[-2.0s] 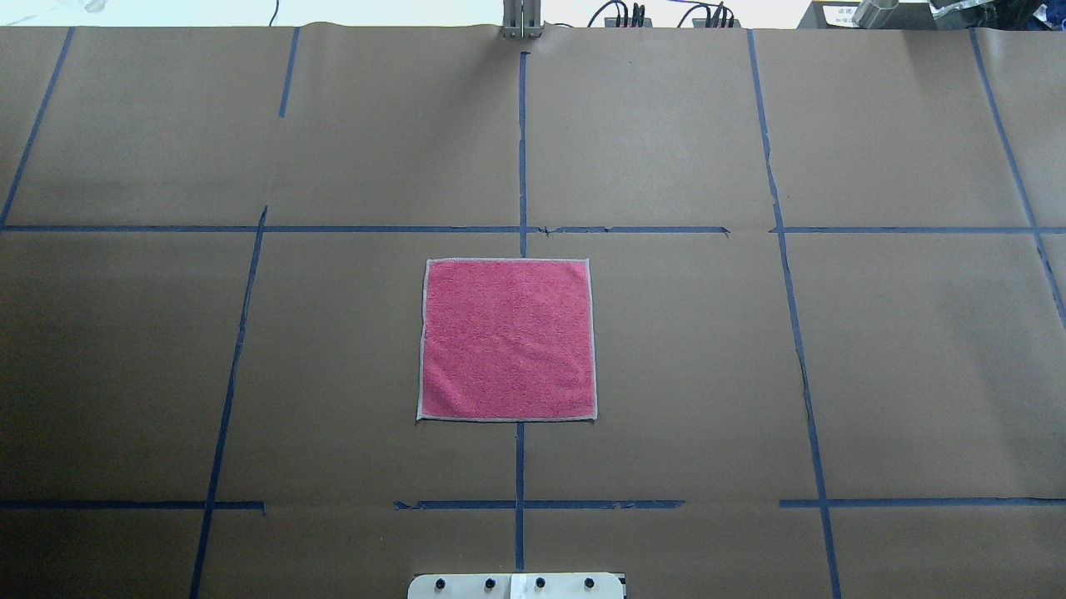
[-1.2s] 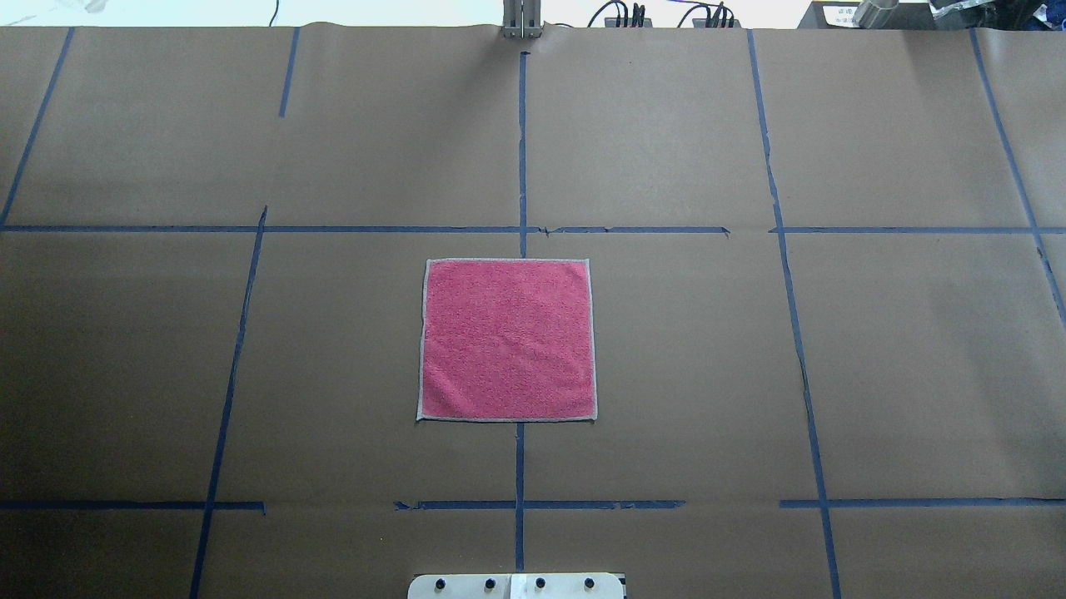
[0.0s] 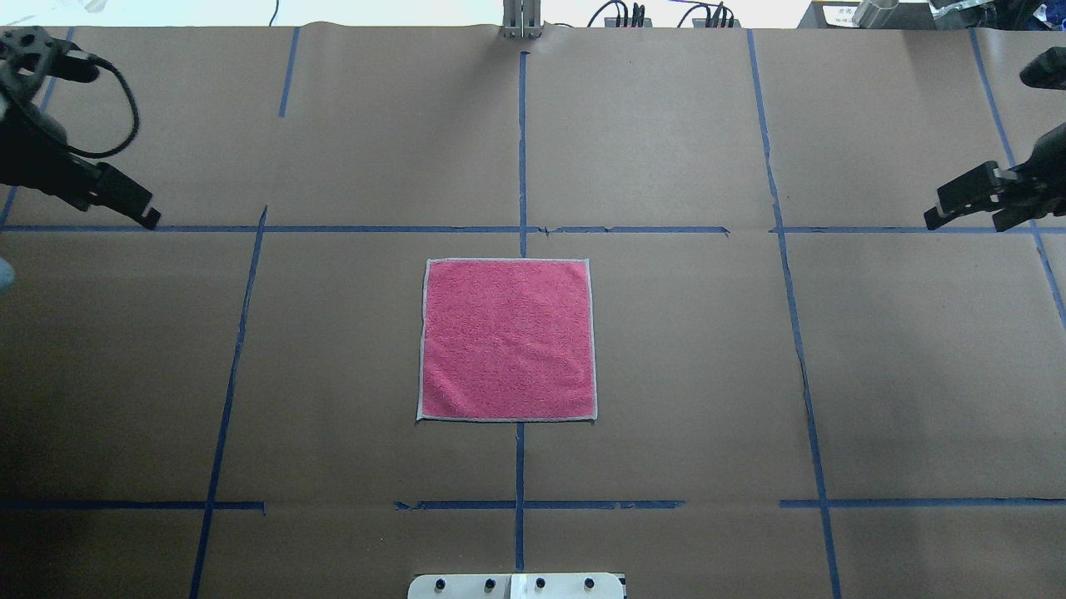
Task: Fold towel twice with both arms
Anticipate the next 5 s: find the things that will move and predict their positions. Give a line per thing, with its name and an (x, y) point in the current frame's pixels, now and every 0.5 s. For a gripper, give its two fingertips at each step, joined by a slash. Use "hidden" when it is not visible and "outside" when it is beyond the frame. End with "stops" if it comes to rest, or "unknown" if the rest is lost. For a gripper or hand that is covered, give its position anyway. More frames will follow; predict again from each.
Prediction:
robot's left gripper: (91, 206)/(152, 223) (251, 283)/(320, 287) (354, 365)/(421, 355) (399, 393)/(459, 372) (410, 402)/(461, 380) (417, 410)/(461, 391) (423, 411)/(461, 395) (428, 409)/(452, 398) (428, 408)/(447, 400) (434, 405)/(440, 403) (436, 404)/(438, 404)
robot's right gripper: (928, 225)/(993, 226) (768, 255)/(837, 266) (646, 324)/(714, 339) (607, 352)/(672, 372) (597, 355)/(663, 375) (597, 355)/(663, 376) (597, 356)/(663, 376) (598, 358)/(664, 378) stops

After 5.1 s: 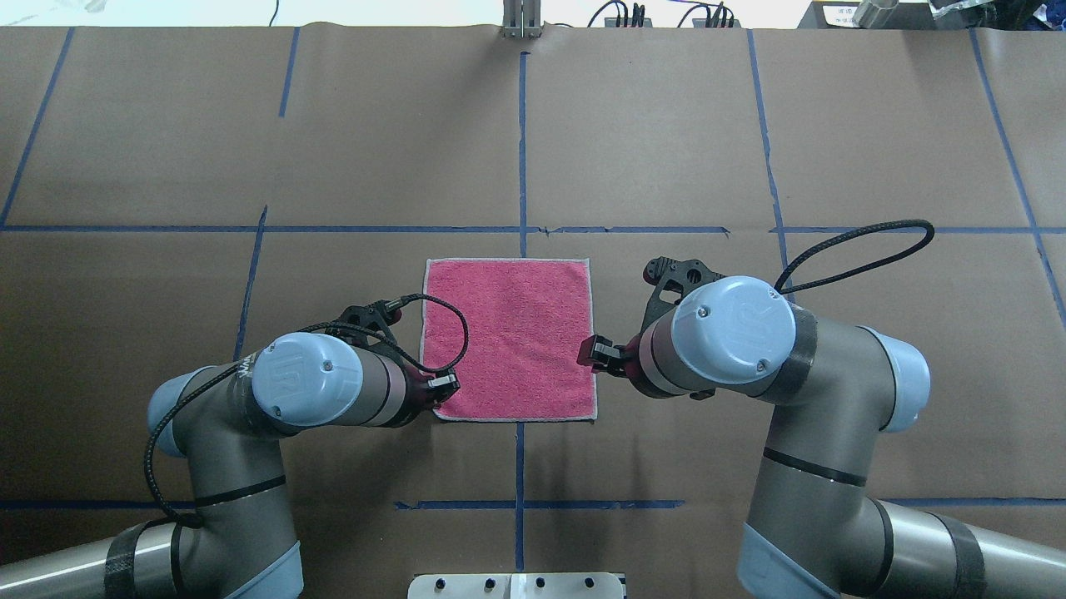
pink and gray towel: (508, 339) (508, 339) (508, 339) (508, 339) (508, 339) (505, 351) (501, 366) (501, 357) (503, 344) stops
robot's left gripper: (436, 404)/(437, 404) (437, 404)/(437, 404) (438, 405)/(439, 404) (438, 405)/(439, 404) (437, 404)/(438, 404) (442, 408)/(443, 408) (436, 423)/(436, 423) (427, 408)/(428, 407) (431, 372)/(431, 372) (417, 342)/(428, 338) (383, 280)/(432, 261)
robot's right gripper: (598, 367)/(660, 387) (586, 373)/(627, 394) (575, 392)/(608, 409) (574, 403)/(602, 419) (585, 408)/(590, 411) (586, 399)/(586, 399) (595, 404)/(595, 404) (594, 380)/(594, 380) (584, 340)/(584, 340) (577, 308)/(581, 310) (570, 240)/(607, 258)

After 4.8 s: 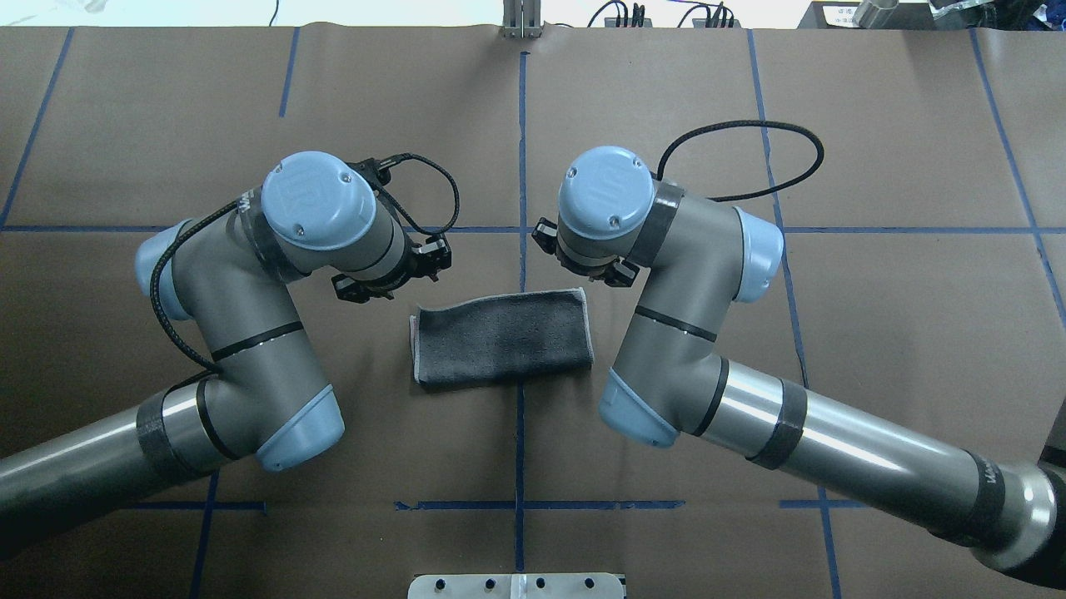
pink and gray towel: (503, 338) (503, 338) (503, 338) (503, 338) (503, 338) (499, 340) (497, 343) (511, 339) (554, 325) (566, 309) (570, 303)
robot's left gripper: (397, 298)/(432, 284) (381, 281)/(433, 262) (392, 320)/(450, 301) (399, 355)/(456, 334) (410, 381)/(458, 363) (416, 389)/(443, 379) (426, 388)/(433, 386) (467, 378)/(468, 377) (556, 347)/(557, 346) (602, 326)/(604, 325) (586, 294)/(609, 285)
robot's right gripper: (569, 263)/(593, 276) (568, 226)/(626, 251) (634, 213)/(699, 227) (742, 201)/(815, 200) (761, 204)/(833, 201) (761, 204)/(834, 201) (761, 204)/(834, 201) (763, 204)/(835, 201) (774, 203)/(846, 199) (798, 203)/(869, 197) (799, 203)/(870, 197)

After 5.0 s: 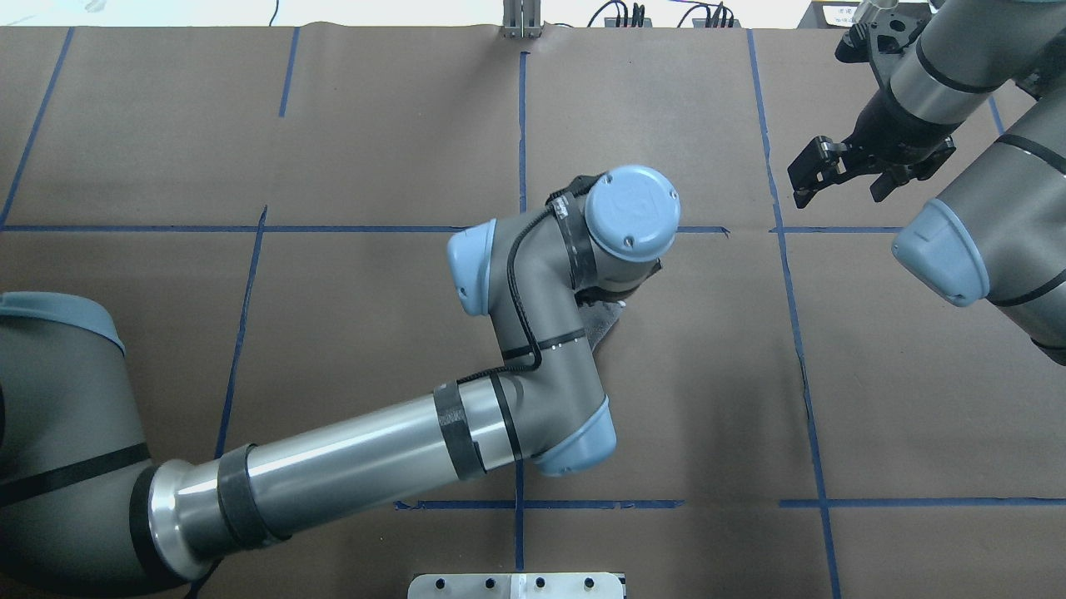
robot's left gripper: (591, 297)/(607, 290) (549, 270)/(610, 249) (443, 239)/(508, 235) (263, 191)/(328, 205) (27, 152)/(87, 179) outside outside outside outside stops
robot's right gripper: (799, 203)/(870, 197) (805, 204)/(876, 197) (907, 199)/(976, 184) outside outside outside stops

